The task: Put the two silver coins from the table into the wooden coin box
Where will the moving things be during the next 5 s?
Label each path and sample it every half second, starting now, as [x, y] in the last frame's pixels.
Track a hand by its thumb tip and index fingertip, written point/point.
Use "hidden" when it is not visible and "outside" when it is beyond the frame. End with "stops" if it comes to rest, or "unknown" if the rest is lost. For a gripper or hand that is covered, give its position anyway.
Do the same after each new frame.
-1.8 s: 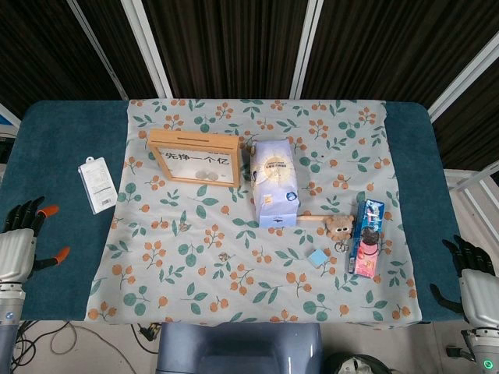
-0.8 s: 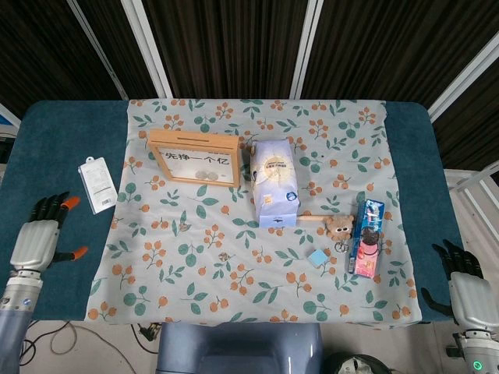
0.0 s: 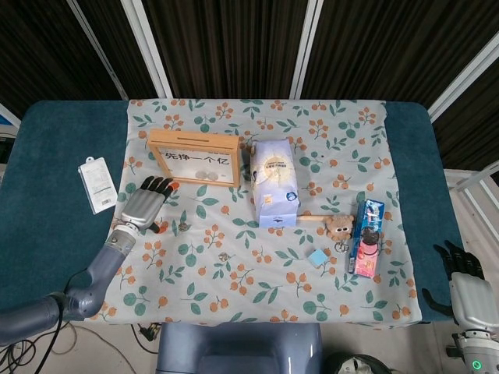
left robot hand: [163, 228]/[178, 185] [176, 229]/[191, 187] [183, 229]/[199, 189] [183, 230]/[198, 190] [184, 230]/[198, 191] [184, 230]/[195, 201] [185, 230]/[189, 216] [185, 230]/[186, 223] [185, 229]/[185, 225] [181, 228]/[181, 224] [179, 226]/[179, 223]

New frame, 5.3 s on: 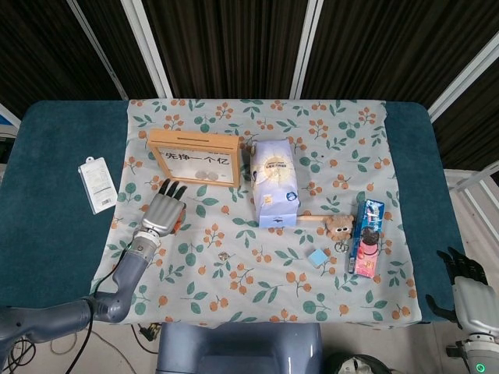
left robot hand: [179, 224]/[179, 221] [171, 211]/[169, 208] [159, 182]/[155, 180] [165, 148]/[161, 147] [180, 142]/[175, 141] [189, 140]/[185, 139] [193, 143]/[189, 141] [195, 142]/[191, 140] stops
right robot hand: [426, 295]/[437, 251] [428, 294]/[439, 251] [429, 293]/[442, 250] [431, 292]/[445, 250] [433, 291]/[449, 249] [435, 290]/[452, 249] [436, 290]/[453, 249] stops

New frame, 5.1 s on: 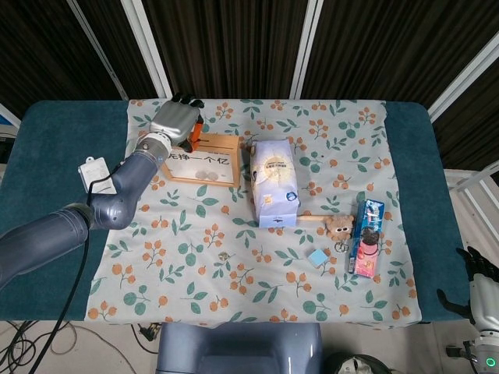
left robot hand: [197, 143]/[193, 141] [197, 143]/[193, 141] [197, 144]/[200, 129] [197, 144]/[206, 120] [198, 143]/[208, 118] [181, 164]/[191, 134] [153, 199]/[163, 162] [201, 258]/[220, 230] [229, 255]/[252, 230] [229, 249]/[256, 223] [227, 253]/[253, 228]
right robot hand: [438, 289]/[456, 249] [438, 289]/[457, 249] [438, 290]/[457, 249] [439, 290]/[458, 249] [439, 290]/[458, 249] [440, 289]/[459, 249] [441, 288]/[461, 248] [443, 288]/[463, 248] [446, 288]/[467, 247] stops

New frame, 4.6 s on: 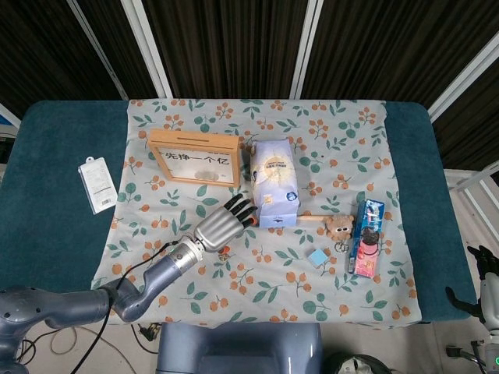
left robot hand: [228, 249]/[256, 222] [227, 253]/[252, 229] [225, 257]/[250, 233] [224, 257]/[248, 232] [223, 258]/[247, 233] [222, 259]/[247, 234] [221, 259]/[246, 233] [222, 259]/[246, 234] [224, 259]/[241, 240] [222, 259]/[228, 250] [221, 259]/[224, 254]

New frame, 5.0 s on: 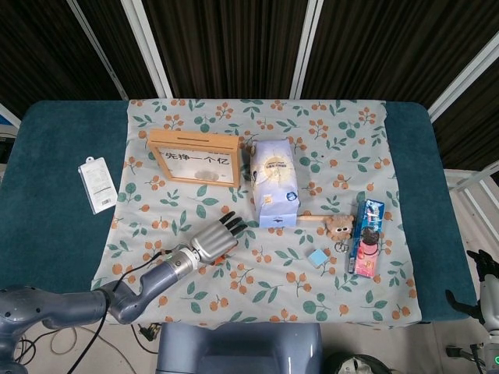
left robot hand: [221, 259]/[224, 254] [221, 259]/[222, 256] [221, 255]/[221, 252] [220, 244]/[220, 240] [209, 203]/[208, 199] [193, 155]/[190, 152] [188, 146]/[185, 143] [190, 144]/[187, 141] [194, 144]/[191, 141] stops

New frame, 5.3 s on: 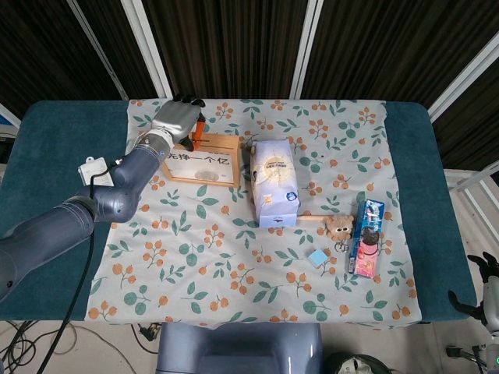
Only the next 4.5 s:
left robot hand: [198, 143]/[196, 140] [199, 143]/[197, 140] [200, 143]/[197, 140] [200, 143]/[197, 140] [199, 143]/[201, 134] [198, 143]/[206, 125] [189, 139]/[198, 116] [144, 155]/[153, 124] [86, 204]/[90, 169] [66, 250]/[62, 212]
right robot hand: [449, 291]/[468, 256] [449, 291]/[467, 256] [449, 291]/[467, 256] [449, 291]/[467, 256] [449, 291]/[467, 256] [449, 291]/[468, 256] [450, 290]/[469, 255] [448, 283]/[464, 245] [437, 274]/[448, 234] [423, 273]/[425, 233]

